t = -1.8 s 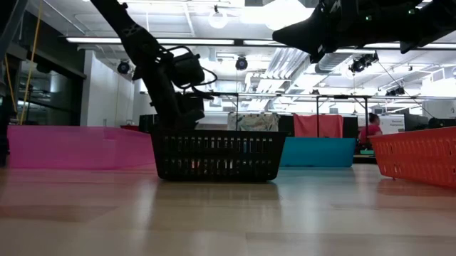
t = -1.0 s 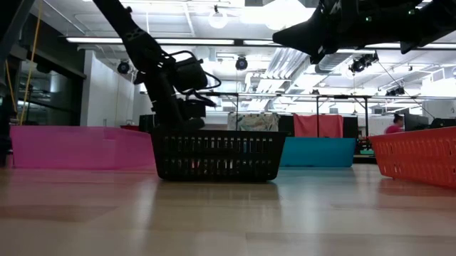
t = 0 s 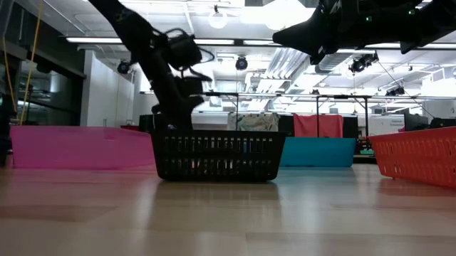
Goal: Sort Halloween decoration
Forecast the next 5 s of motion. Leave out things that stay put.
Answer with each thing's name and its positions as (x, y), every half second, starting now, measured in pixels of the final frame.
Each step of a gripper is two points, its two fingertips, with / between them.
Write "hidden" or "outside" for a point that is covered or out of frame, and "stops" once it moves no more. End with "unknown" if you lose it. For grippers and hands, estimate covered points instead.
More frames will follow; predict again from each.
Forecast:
orange toy spider: (195, 165) (195, 165) (195, 165) hidden hidden (198, 73) (177, 33) (165, 38) hidden hidden hidden
robot's left gripper: (189, 136)/(190, 136) (189, 137)/(196, 138) (189, 153)/(192, 155) (181, 161)/(183, 163) (180, 157)/(180, 157) (192, 92)/(192, 92) (175, 31)/(175, 31) (166, 30)/(166, 30) (122, 116)/(122, 116) (102, 148)/(103, 148) (109, 129)/(115, 128)
robot's right gripper: (273, 37)/(273, 37) (273, 37)/(273, 37) (272, 39)/(272, 39) (273, 41)/(273, 41) (273, 41)/(273, 41) (273, 47)/(273, 47) (273, 46)/(273, 46) (273, 39)/(273, 40) stops

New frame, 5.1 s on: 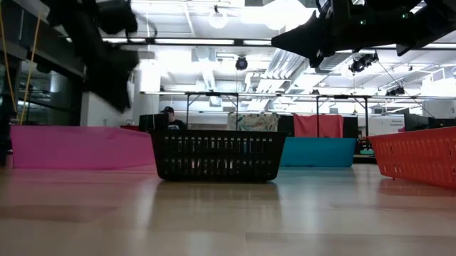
robot's left gripper: (121, 113)/(127, 110) (155, 28)/(154, 16) (158, 22)/(156, 11) outside outside outside outside outside (55, 72)/(55, 72) (19, 92)/(18, 91) outside

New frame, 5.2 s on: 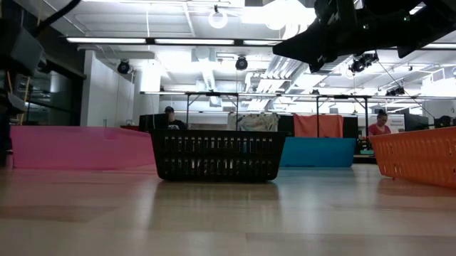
orange toy spider: hidden hidden (54, 97) (93, 80) (158, 53) (197, 36) hidden hidden hidden hidden hidden
robot's left gripper: outside outside outside (143, 38)/(143, 38) (199, 39)/(199, 39) (199, 45)/(199, 45) (126, 118)/(126, 118) (105, 140)/(107, 141) (135, 111)/(140, 108) (177, 48)/(176, 41) (177, 43)/(178, 36)
robot's right gripper: (273, 50)/(273, 50) (273, 50)/(273, 50) (273, 52)/(273, 52) (272, 49)/(272, 49) (273, 39)/(273, 39) (273, 39)/(273, 39) (273, 44)/(273, 44) (273, 44)/(273, 44) (273, 45)/(273, 45) (273, 50)/(273, 50) (288, 5)/(288, 5)

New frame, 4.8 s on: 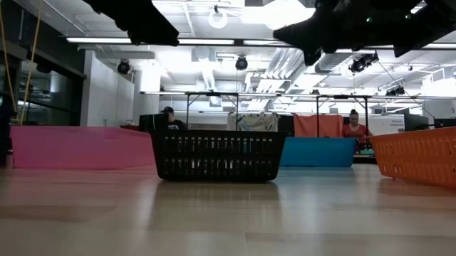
orange toy spider: hidden hidden hidden hidden hidden hidden hidden hidden hidden (271, 50) (236, 14)
robot's left gripper: (177, 43)/(177, 36) (180, 45)/(181, 38) (186, 45)/(185, 38) (189, 38)/(189, 31) (189, 38)/(189, 31) (188, 41)/(187, 34) (188, 41)/(187, 34) (187, 42)/(186, 35) (174, 35)/(170, 27) (163, 18)/(158, 9) (166, 28)/(163, 20)
robot's right gripper: (274, 35)/(273, 35) (362, 12)/(362, 12) outside outside outside outside outside outside (433, 118)/(433, 118) (251, 36)/(251, 36) (228, 22)/(228, 22)

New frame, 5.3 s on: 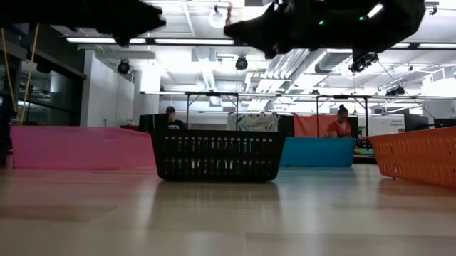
orange toy spider: (229, 16) (143, 53) (110, 91) hidden hidden hidden hidden hidden hidden hidden hidden
robot's left gripper: (165, 21)/(163, 12) outside outside outside outside outside (176, 20)/(174, 12) (124, 65)/(117, 51) outside outside outside
robot's right gripper: (224, 29)/(224, 29) (145, 60)/(145, 60) (112, 103)/(112, 103) (112, 108)/(124, 109) (166, 122)/(174, 118) (227, 17)/(229, 31) (227, 2)/(227, 18) (226, 12)/(227, 26) (225, 21)/(227, 35) (225, 21)/(227, 34) (225, 25)/(227, 38)

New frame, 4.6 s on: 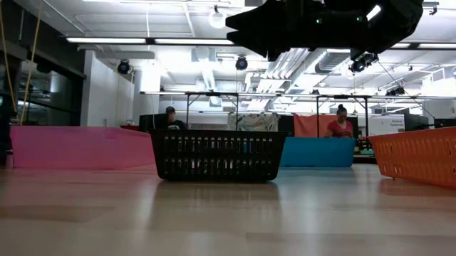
orange toy spider: hidden hidden hidden hidden hidden (58, 55) (179, 38) (207, 31) (179, 75) hidden hidden
robot's left gripper: outside outside outside outside outside (61, 51)/(61, 51) (195, 31)/(195, 31) (202, 28)/(202, 28) (186, 68)/(186, 68) (124, 125)/(124, 125) (119, 136)/(120, 136)

